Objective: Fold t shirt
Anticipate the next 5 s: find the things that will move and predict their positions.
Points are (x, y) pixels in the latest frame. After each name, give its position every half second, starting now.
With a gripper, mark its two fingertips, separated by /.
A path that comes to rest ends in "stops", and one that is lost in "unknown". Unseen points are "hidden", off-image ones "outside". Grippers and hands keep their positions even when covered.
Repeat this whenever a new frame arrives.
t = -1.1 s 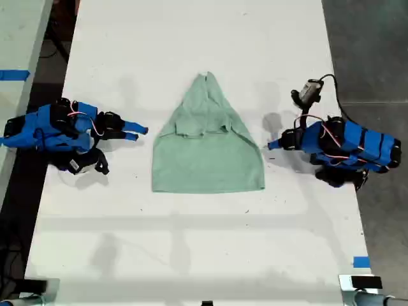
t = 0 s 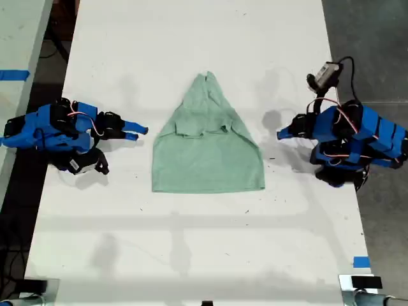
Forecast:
robot's right gripper: (280, 138)/(279, 137) (267, 153)/(260, 153) (269, 164)/(260, 164) (267, 164)/(265, 164) (260, 153)/(258, 153) (225, 163)/(224, 163) (218, 168)/(217, 169) (223, 167)/(215, 171) (246, 144)/(237, 146) (271, 148)/(266, 148) (272, 157)/(270, 158)

